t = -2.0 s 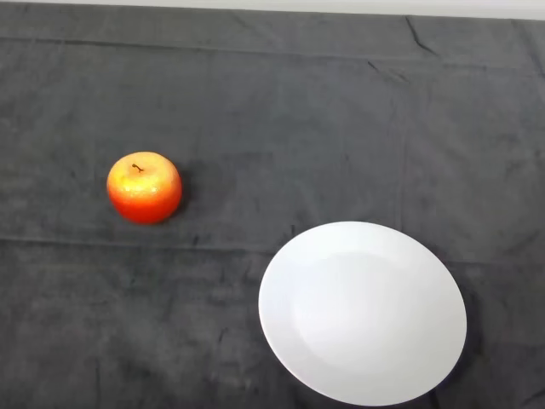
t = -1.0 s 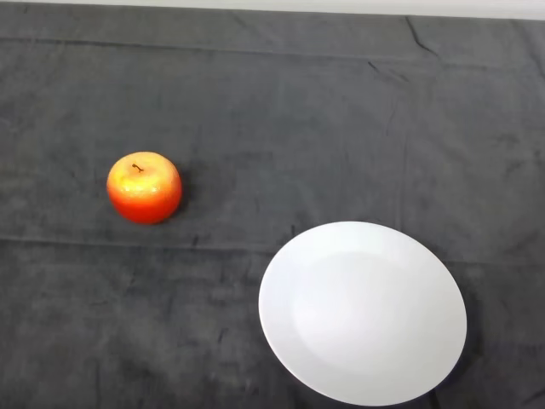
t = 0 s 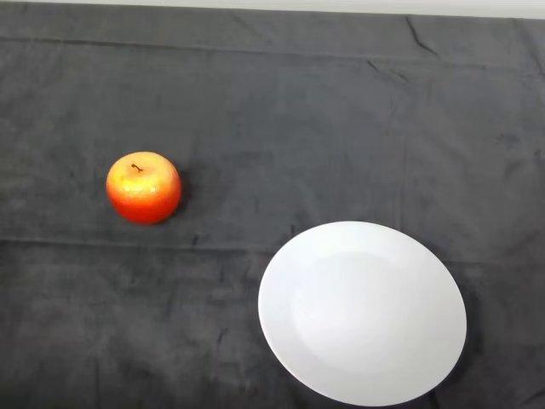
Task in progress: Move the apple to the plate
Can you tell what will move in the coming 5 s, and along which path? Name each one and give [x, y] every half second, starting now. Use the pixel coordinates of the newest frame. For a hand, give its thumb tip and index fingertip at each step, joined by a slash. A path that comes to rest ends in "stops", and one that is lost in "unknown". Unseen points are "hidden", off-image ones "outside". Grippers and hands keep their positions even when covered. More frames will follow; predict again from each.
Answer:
red and yellow apple: [144, 187] [144, 187] [144, 187] [144, 187] [144, 187] [144, 187] [144, 187] [154, 195] [161, 189] [196, 179] [267, 145]
black robot hand: outside outside [39, 230]/[0, 94] [83, 248]/[3, 98] [133, 276]/[83, 122] [142, 249]/[102, 95] [154, 255]/[118, 104] [168, 237]/[175, 153] [172, 232]/[186, 151] [204, 223]/[221, 141] [270, 193]/[296, 105]

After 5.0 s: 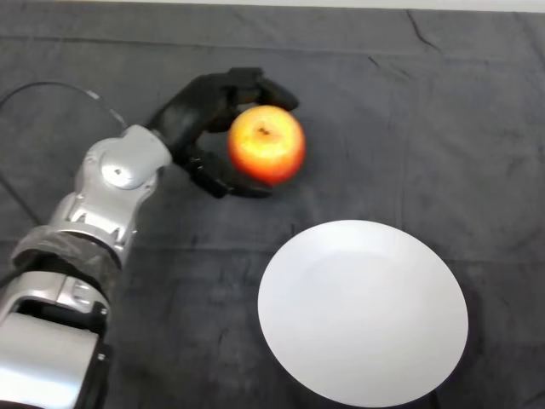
red and yellow apple: [267, 145] [354, 153] [362, 226] [364, 228] [369, 231] [380, 258] [375, 251] [373, 273] [367, 260] [369, 265] [372, 265]
black robot hand: [270, 193]/[296, 105] [348, 206]/[398, 112] [352, 273]/[407, 192] [356, 278]/[406, 195] [360, 279]/[413, 199] [364, 307]/[430, 229] [359, 300]/[427, 222] [355, 327]/[427, 245] [327, 326]/[404, 186] [204, 268]/[250, 78] [122, 228]/[101, 18]

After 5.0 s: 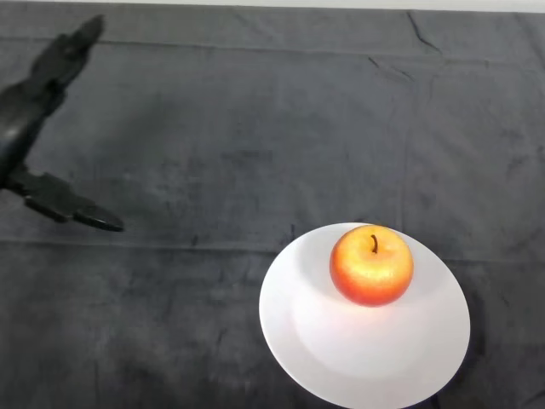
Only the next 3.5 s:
black robot hand: [122, 228]/[101, 18] [59, 226]/[0, 47] outside outside outside outside outside outside

